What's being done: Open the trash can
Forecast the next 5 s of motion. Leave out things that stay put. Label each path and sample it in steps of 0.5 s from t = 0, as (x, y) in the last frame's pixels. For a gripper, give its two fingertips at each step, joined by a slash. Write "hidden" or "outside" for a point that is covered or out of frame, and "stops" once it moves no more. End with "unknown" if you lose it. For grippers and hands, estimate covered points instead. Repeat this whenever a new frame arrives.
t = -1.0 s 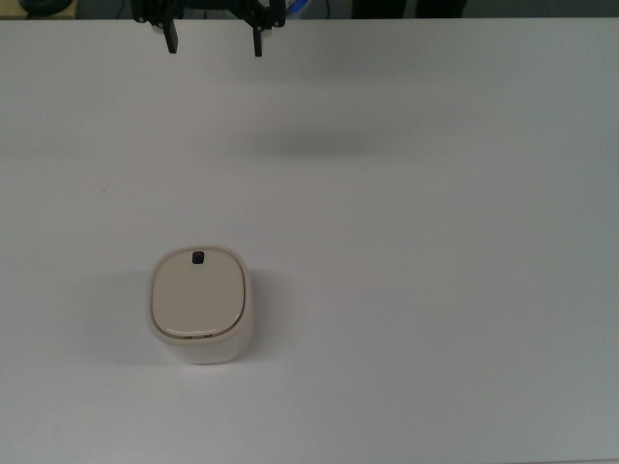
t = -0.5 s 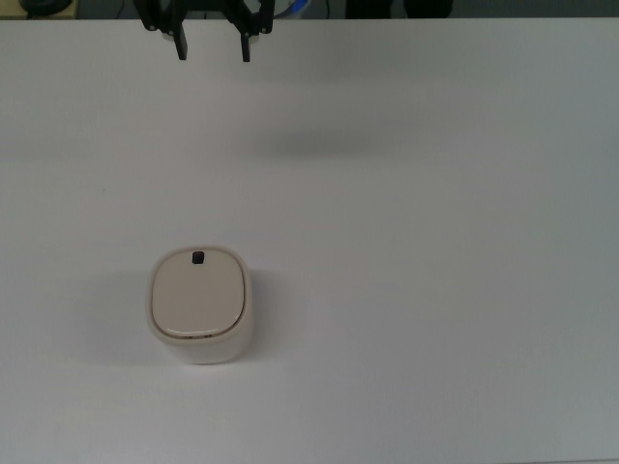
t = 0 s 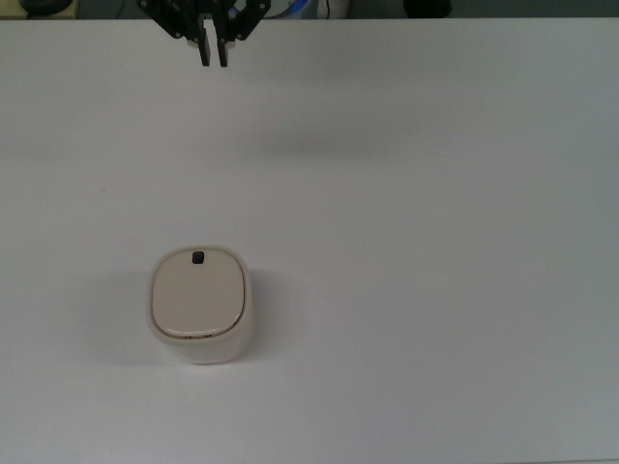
white trash can lid: (197, 293) (197, 293) (197, 293) (197, 293) (197, 293) (197, 293) (197, 293) (192, 307) stops
gripper: (206, 61)/(225, 62) (210, 100)/(218, 100) (191, 161)/(192, 161) (168, 218)/(168, 218) (178, 250)/(179, 250) (190, 264)/(191, 264) (190, 264)/(191, 264) (189, 231)/(190, 231) (238, 158)/(239, 158) (271, 83)/(272, 83) (243, 77)/(276, 79)

